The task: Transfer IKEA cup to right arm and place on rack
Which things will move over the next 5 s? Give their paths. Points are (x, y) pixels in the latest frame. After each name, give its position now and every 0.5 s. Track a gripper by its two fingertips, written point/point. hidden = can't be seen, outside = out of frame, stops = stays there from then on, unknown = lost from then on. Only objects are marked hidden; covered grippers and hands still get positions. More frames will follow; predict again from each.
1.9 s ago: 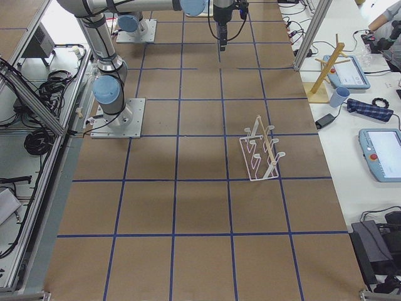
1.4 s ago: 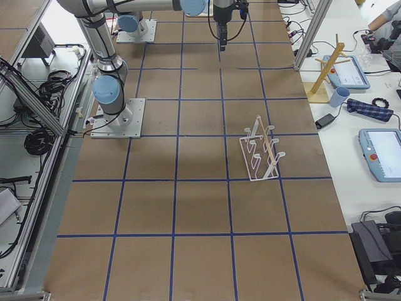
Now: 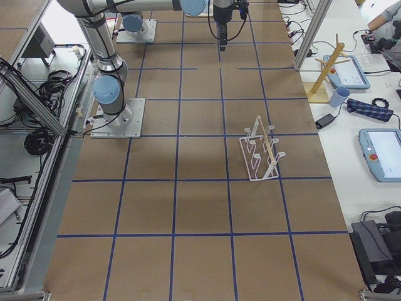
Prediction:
robot's left gripper: outside outside outside outside outside outside outside/(206, 0) outside/(206, 2) (207, 3)/(207, 3) outside outside

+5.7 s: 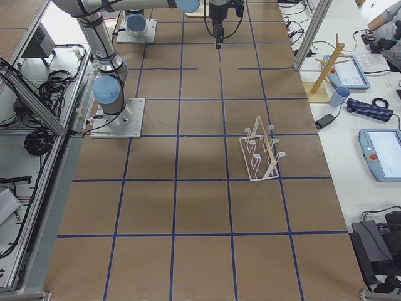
robot's left gripper: (214, 4)/(214, 4) (211, 8)/(211, 8) (207, 6)/(207, 6) (210, 6)/(210, 5) (209, 4)/(209, 4) (207, 5)/(207, 5) stops
robot's right gripper: (215, 34)/(218, 47) (211, 29)/(221, 42) (212, 18)/(226, 31) (209, 8)/(225, 20) outside/(229, 7) (215, 0)/(234, 5) outside/(229, 3) outside/(224, 3) outside/(221, 3) outside/(220, 5) outside/(218, 7)

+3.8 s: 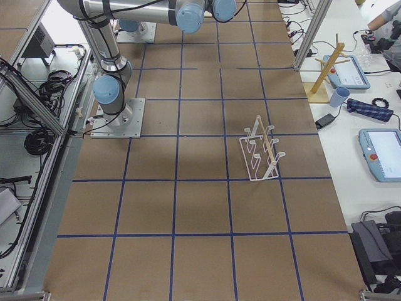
light blue cup: hidden hidden hidden hidden hidden hidden hidden hidden (212, 71) (216, 84) (225, 111)
robot's left gripper: (207, 5)/(207, 4) (206, 5)/(206, 5) (204, 6)/(205, 5) (204, 6)/(204, 5) (204, 6)/(204, 5) (202, 10)/outside (203, 9)/outside (203, 13)/(211, 1) (208, 9)/(214, 5) outside/(214, 1) outside/(210, 3)
robot's right gripper: outside/(223, 3) outside/(221, 3) outside/(218, 7) (201, 0)/(216, 7) (202, 1)/(215, 7) (202, 1)/(215, 7) (202, 6)/(215, 12) (203, 25)/(216, 32) (204, 55)/(218, 62) (213, 92)/(228, 98) (220, 115)/(235, 121)

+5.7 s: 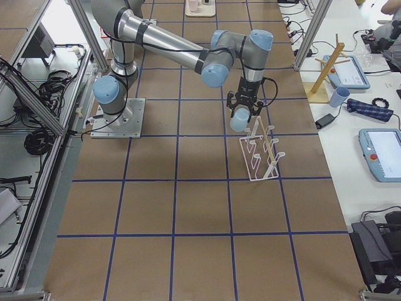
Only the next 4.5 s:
light blue cup: (239, 120) (243, 123) (246, 126) (247, 128) (247, 131) (246, 133) stops
robot's right gripper: (233, 117)/(248, 122) (237, 122)/(251, 127) (240, 124)/(255, 128) (241, 125)/(255, 129) (239, 126)/(256, 131) (239, 120)/(258, 125) (233, 82)/(250, 88) (218, 41)/(227, 51) (219, 39)/(222, 51) (217, 40)/(219, 52)

